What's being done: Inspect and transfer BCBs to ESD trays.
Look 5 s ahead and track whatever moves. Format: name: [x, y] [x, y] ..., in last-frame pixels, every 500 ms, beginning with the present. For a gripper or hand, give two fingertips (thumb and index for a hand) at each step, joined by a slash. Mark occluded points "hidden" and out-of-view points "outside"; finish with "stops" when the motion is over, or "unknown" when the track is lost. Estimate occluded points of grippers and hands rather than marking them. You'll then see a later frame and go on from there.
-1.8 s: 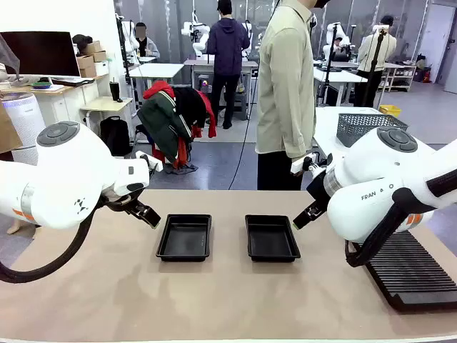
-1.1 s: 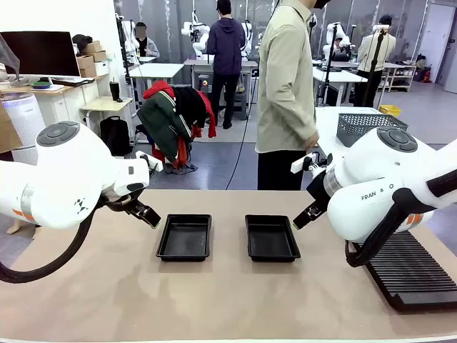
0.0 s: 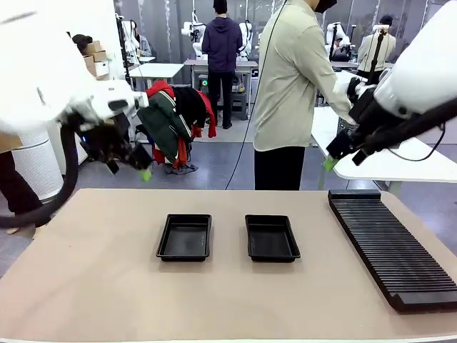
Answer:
green circuit board: hidden hidden [371, 70] [371, 72] [370, 77] [367, 82] [363, 86] stops
hand on the left: [371, 129]/[377, 131] [371, 129]/[377, 131] [376, 86]/[381, 88] [376, 70]/[382, 70] [361, 81]/[365, 83] [352, 89]/[354, 91] [353, 89]/[355, 91] [355, 88]/[358, 90] [362, 85]/[365, 87] stops
hand on the right: outside outside [361, 67]/[366, 64] [362, 68]/[370, 65] [361, 76]/[374, 70] [359, 82]/[372, 75] [357, 84]/[368, 80] [356, 85]/[365, 82] [356, 82]/[363, 80] stops
robot's left gripper: [146, 176]/[117, 170] [136, 128]/[103, 133] [121, 100]/[89, 116] [110, 93]/[76, 111] [107, 86]/[72, 105] [101, 79]/[65, 97] [97, 77]/[60, 94] [95, 75]/[57, 91] stops
robot's right gripper: [355, 162]/[328, 165] [398, 137]/[371, 124] [420, 120]/[396, 95] [435, 115]/[409, 88] [440, 115]/[413, 87] [450, 102]/[423, 73] outside/[429, 65] outside/[432, 63] outside/[434, 62] outside/[435, 62] outside/[436, 61]

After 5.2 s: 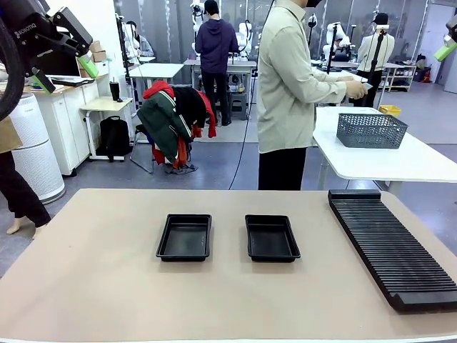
green circuit board: [363, 86] [365, 87] [366, 85] [367, 82] [366, 80] [356, 100] [351, 134] [383, 190] [392, 225] [392, 233] [392, 234]
hand on the left: [363, 85]/[366, 89] [366, 86]/[371, 91] [367, 86]/[370, 89] [367, 84]/[369, 86] [363, 79]/[367, 86] [328, 96]/[331, 109] [280, 136]/[279, 145] [240, 161]/[241, 167] [232, 164]/[233, 169] [231, 164]/[234, 169] [223, 173]/[223, 179]
hand on the right: [354, 81]/[361, 81] [354, 81]/[361, 82] [344, 85]/[349, 86] [335, 87]/[339, 89] [335, 81]/[340, 81] [344, 91]/[347, 91] [350, 124]/[350, 127] [383, 178]/[387, 183] [393, 213]/[398, 219] [395, 223]/[399, 230] [367, 190]/[373, 196]

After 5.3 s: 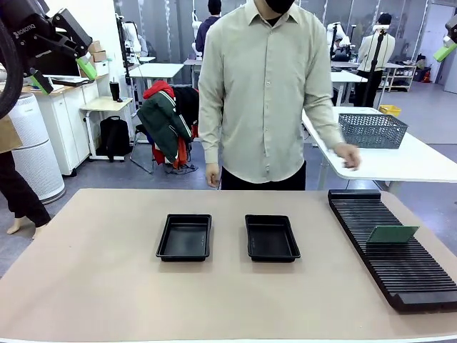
green circuit board: hidden hidden hidden hidden hidden hidden hidden [386, 120] [370, 97] [361, 84] [366, 89]
hand on the left: [217, 180]/[215, 186] [249, 175]/[248, 181] [295, 159]/[296, 164] [356, 117]/[357, 122] [371, 115]/[374, 118] [368, 128]/[374, 129] [366, 129]/[373, 129] [388, 116]/[398, 109] [373, 93]/[380, 91] [366, 79]/[371, 80] [362, 89]/[366, 91]
hand on the right: [346, 164]/[354, 169] [311, 154]/[314, 159] [301, 142]/[301, 147] outside outside outside outside outside outside [359, 73]/[366, 71] [361, 83]/[373, 78]
robot's right gripper: outside/[435, 61] outside/[435, 61] outside/[434, 68] [447, 119]/[427, 119] [422, 146]/[418, 162] [401, 165]/[408, 188] [396, 183]/[410, 207] [396, 197]/[411, 221] [397, 207]/[411, 230] [393, 214]/[407, 238] [389, 219]/[402, 242]

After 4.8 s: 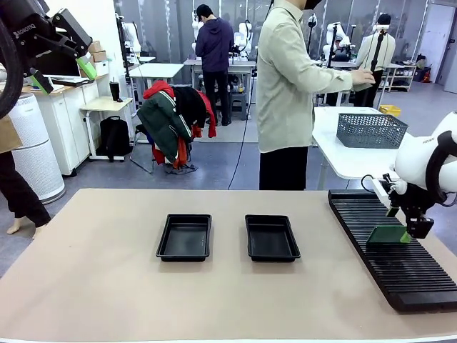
green circuit board: [393, 234] [393, 234] [393, 234] [393, 234] [393, 234] [393, 234] [393, 234] [391, 234] [390, 233] [397, 221] [405, 210]
green circuit board: [363, 86] [371, 93] [370, 96] [369, 99] [370, 97] [370, 94] [370, 91] [367, 91] [362, 93] [365, 90] [369, 88]
hand on the left: [368, 80]/[375, 81] [351, 102]/[353, 106] [356, 102]/[358, 106] [360, 102]/[362, 105] [364, 98]/[366, 102] [367, 94]/[369, 97] [371, 90]/[373, 93] [369, 91]/[371, 94] [364, 92]/[368, 97] [367, 91]/[370, 95] [369, 90]/[372, 93]
hand on the right: [361, 75]/[370, 72] [361, 95]/[377, 88] [362, 95]/[376, 90] [363, 96]/[376, 92] [362, 93]/[373, 91] [361, 90]/[370, 88] [359, 86]/[367, 86] [358, 86]/[364, 86] [356, 86]/[362, 86] outside outside
robot's right gripper: [390, 217]/[403, 240] [389, 220]/[402, 243] [391, 224]/[404, 248] [390, 223]/[403, 247] [390, 224]/[402, 247] [389, 225]/[398, 243] [389, 229]/[394, 239] [391, 233]/[392, 235] [392, 235]/[392, 235] [392, 235]/[392, 235] [394, 231]/[394, 231]

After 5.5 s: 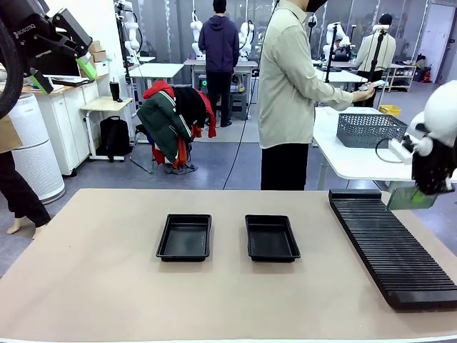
green circuit board: [412, 198] [440, 147] [446, 131] [446, 131] [446, 131] [441, 134] [420, 145] [374, 160] [315, 175] [257, 190] [225, 203]
green circuit board: [372, 85] [370, 84] [349, 76] hidden hidden hidden hidden hidden hidden hidden hidden
hand on the left: [372, 89]/[374, 91] [371, 86]/[373, 89] [345, 78]/[349, 83] [333, 103]/[336, 109] [322, 128]/[322, 135] [307, 152]/[306, 159] [290, 162]/[287, 170] [281, 159]/[278, 167] outside outside outside
hand on the right: outside outside [339, 83]/[345, 76] [345, 97]/[350, 93] [350, 110]/[356, 109] [353, 117]/[359, 117] [337, 110]/[340, 113] [314, 104]/[313, 111] outside outside outside
robot's right gripper: [415, 199]/[415, 200] [442, 153]/[443, 153] [450, 134]/[451, 135] [451, 134]/[452, 134] [451, 134]/[452, 134] [450, 134]/[451, 135] [425, 150]/[425, 150] [373, 167]/[373, 167] [316, 181]/[315, 181] [254, 192]/[254, 192] [210, 200]/[209, 199]

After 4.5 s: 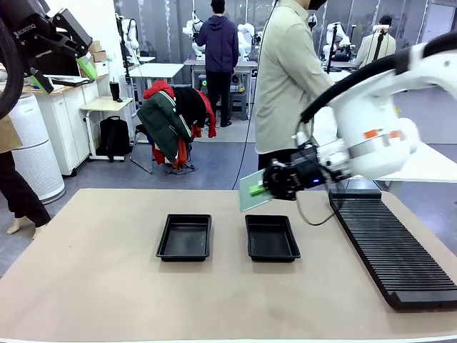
green circuit board: [257, 190] [225, 203] [193, 217] [183, 227] [181, 235] [181, 236] [181, 236] [182, 237] [185, 239] stops
robot's right gripper: [254, 192]/[254, 192] [210, 200]/[209, 199] [188, 216]/[188, 215] [181, 228]/[180, 227] [180, 233]/[180, 233] [180, 233]/[180, 233] [181, 233]/[180, 232] [182, 236]/[175, 231] [192, 235]/[173, 225] [212, 225]/[183, 218] [218, 216]/[187, 211]

